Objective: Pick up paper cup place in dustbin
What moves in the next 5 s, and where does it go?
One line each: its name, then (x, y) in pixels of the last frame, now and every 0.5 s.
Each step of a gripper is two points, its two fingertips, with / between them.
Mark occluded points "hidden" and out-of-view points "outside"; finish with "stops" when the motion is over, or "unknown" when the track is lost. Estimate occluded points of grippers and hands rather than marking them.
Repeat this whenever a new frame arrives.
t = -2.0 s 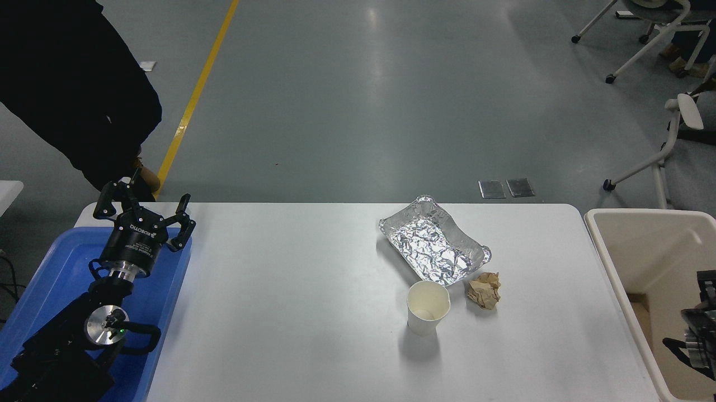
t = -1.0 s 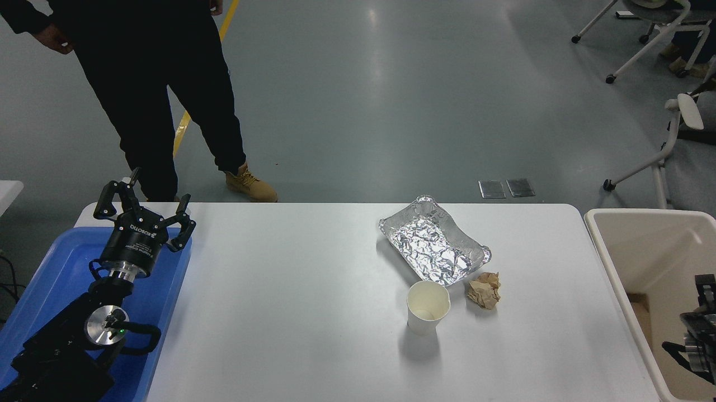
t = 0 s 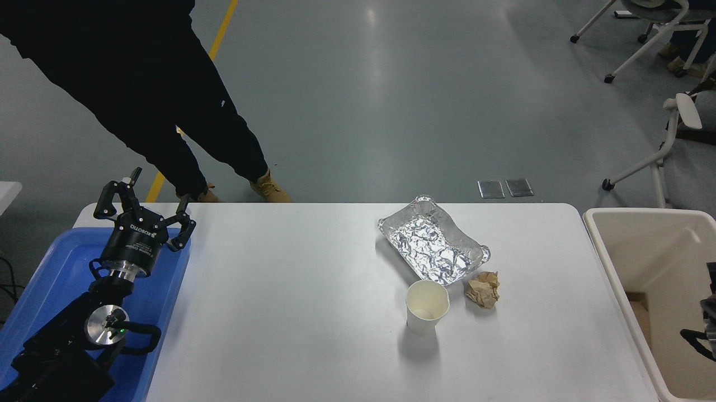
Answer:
white paper cup: (427, 307) (427, 307) (427, 307) (427, 307) (427, 307) (427, 307) (427, 307) (427, 307) (427, 307) (427, 307) (429, 292)
robot's right gripper: outside (705, 177)/outside (596, 127)/(635, 157) (497, 145)/(543, 174) (451, 155)/(505, 179) (440, 216)/(493, 231) (448, 268)/(497, 277) (446, 285)/(492, 295) (442, 295)/(486, 307) (451, 314)/(451, 314) (445, 304)/(445, 304)

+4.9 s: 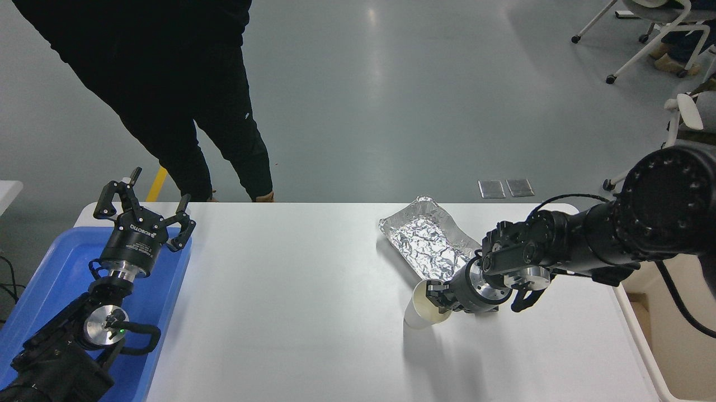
white paper cup: (427, 305) (436, 219) (466, 134) (521, 99) (629, 146) (707, 232) (712, 305) (703, 326) hidden hidden hidden
robot's right gripper: (445, 311)/(445, 311) (458, 218)/(458, 218) (495, 120)/(495, 120) (543, 105)/(543, 105) (651, 152)/(651, 152) outside outside (713, 327)/outside (712, 306)/outside (653, 233)/(693, 267) (597, 212)/(638, 242)

